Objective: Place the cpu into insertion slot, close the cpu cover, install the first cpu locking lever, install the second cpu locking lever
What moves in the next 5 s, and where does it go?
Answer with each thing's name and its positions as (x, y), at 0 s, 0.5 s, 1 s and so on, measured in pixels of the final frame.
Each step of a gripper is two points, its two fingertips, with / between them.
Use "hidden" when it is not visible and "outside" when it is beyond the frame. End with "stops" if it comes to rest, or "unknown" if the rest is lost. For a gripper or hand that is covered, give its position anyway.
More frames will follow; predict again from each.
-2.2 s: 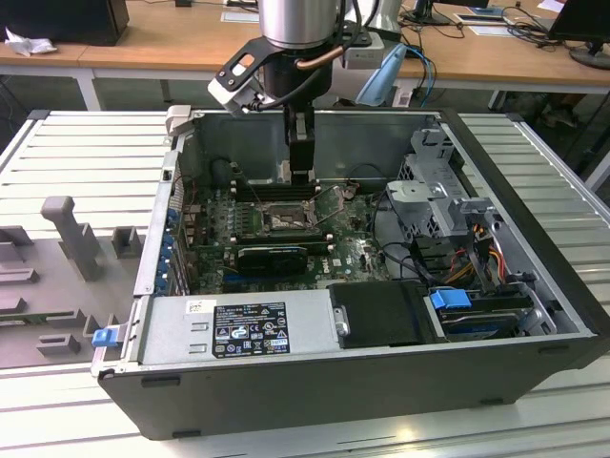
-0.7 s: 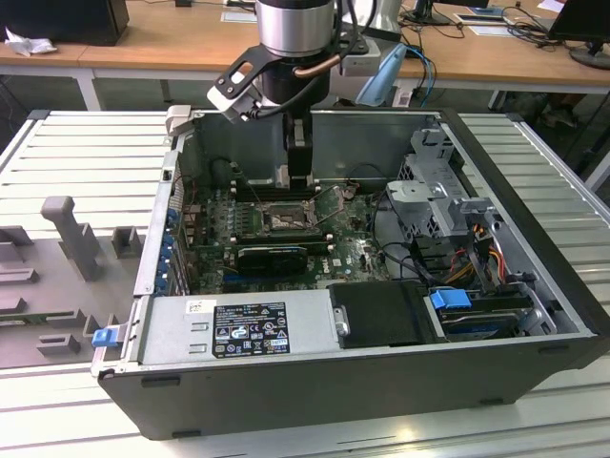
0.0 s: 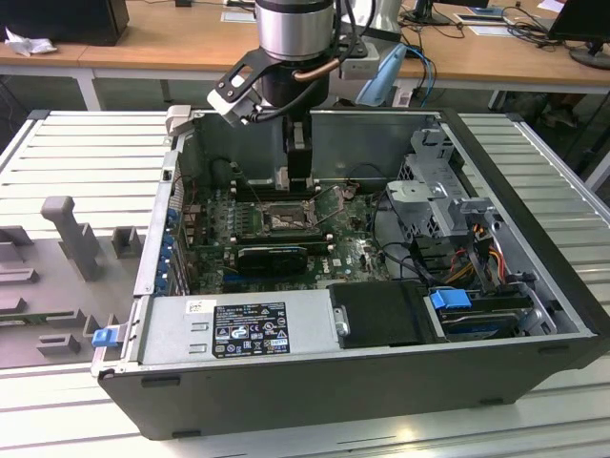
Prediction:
square silver CPU: (295, 179) (295, 181) (295, 182) (295, 182) (294, 184) (294, 186) (293, 187) (293, 189) (292, 193) (292, 197) (292, 199)
gripper: (297, 192)/(296, 171) (297, 193)/(296, 172) (297, 194)/(295, 173) (297, 194)/(295, 174) (297, 195)/(295, 174) (297, 196)/(295, 175) (297, 197)/(295, 176) (296, 200)/(294, 179) (296, 205)/(293, 184) (295, 209)/(292, 188) (296, 211)/(292, 191)

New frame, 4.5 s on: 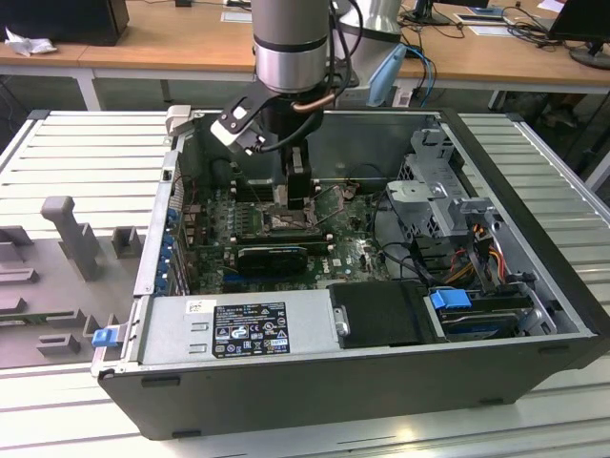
square silver CPU: (292, 197) (292, 199) (292, 201) (291, 201) (291, 202) (291, 203) (290, 205) (289, 209) (288, 212) stops
gripper: (295, 209)/(292, 188) (296, 211)/(292, 191) (295, 214)/(292, 193) (295, 215)/(291, 194) (294, 215)/(291, 195) (294, 214)/(291, 195) (293, 215)/(290, 195) (292, 220)/(289, 201) (290, 225)/(288, 206) stops

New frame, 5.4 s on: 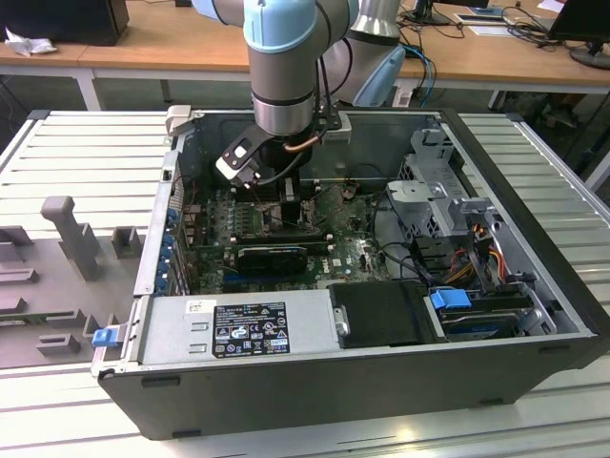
gripper: (290, 228)/(288, 209) (290, 229)/(288, 206) (290, 230)/(288, 207) (290, 230)/(288, 208) (290, 228)/(288, 206) (290, 223)/(288, 207) (290, 215)/(290, 214) (290, 214)/(290, 213) stops

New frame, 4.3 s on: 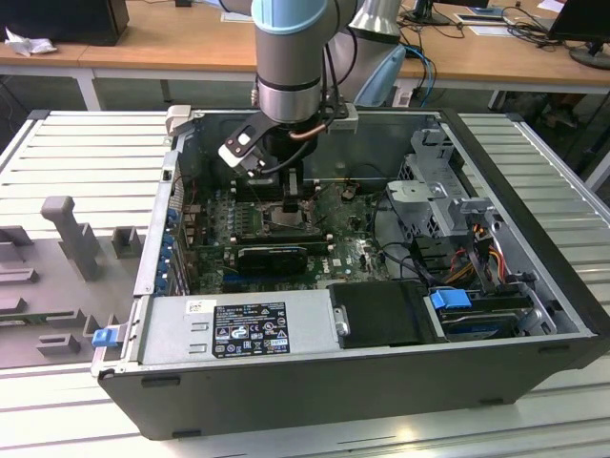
gripper: (291, 212)/(291, 211) (291, 211)/(291, 210) (291, 206)/(291, 206) (291, 204)/(291, 203) (291, 201)/(291, 201) (292, 197)/(292, 197) stops

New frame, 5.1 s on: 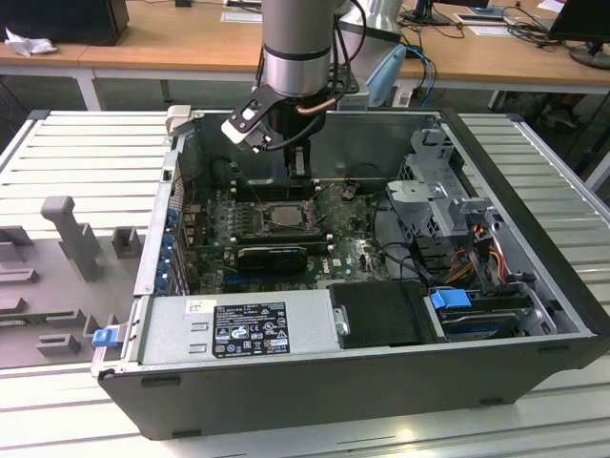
metal CPU socket cover: (326, 204) (326, 204) (326, 204) (326, 204) (326, 204) (326, 204) (326, 204) (320, 203) (314, 202) (300, 208) (287, 216)
gripper: (296, 194)/(296, 194) (297, 185)/(297, 185) (311, 186)/(311, 185) (321, 188)/(321, 187) (327, 190)/(327, 190) (334, 190)/(334, 190) (348, 191)/(348, 191) (348, 196)/(348, 195) (333, 196)/(333, 196) (318, 196)/(318, 196) (304, 199)/(304, 199)

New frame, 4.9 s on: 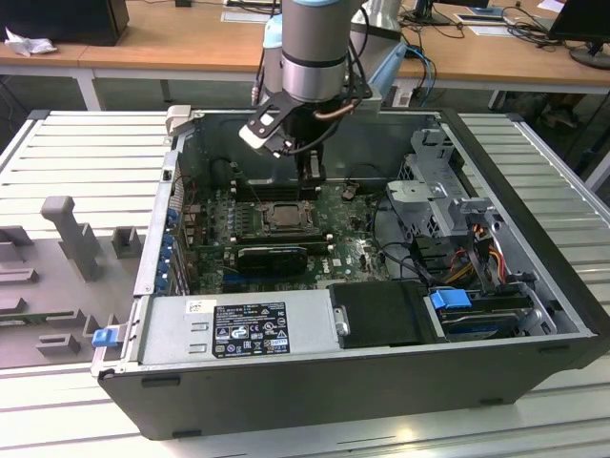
gripper: (305, 198)/(305, 198) (302, 204)/(302, 204) (292, 206)/(292, 205) (288, 206)/(288, 206) (287, 206)/(287, 206) (287, 205)/(286, 204) (287, 203)/(287, 203) stops

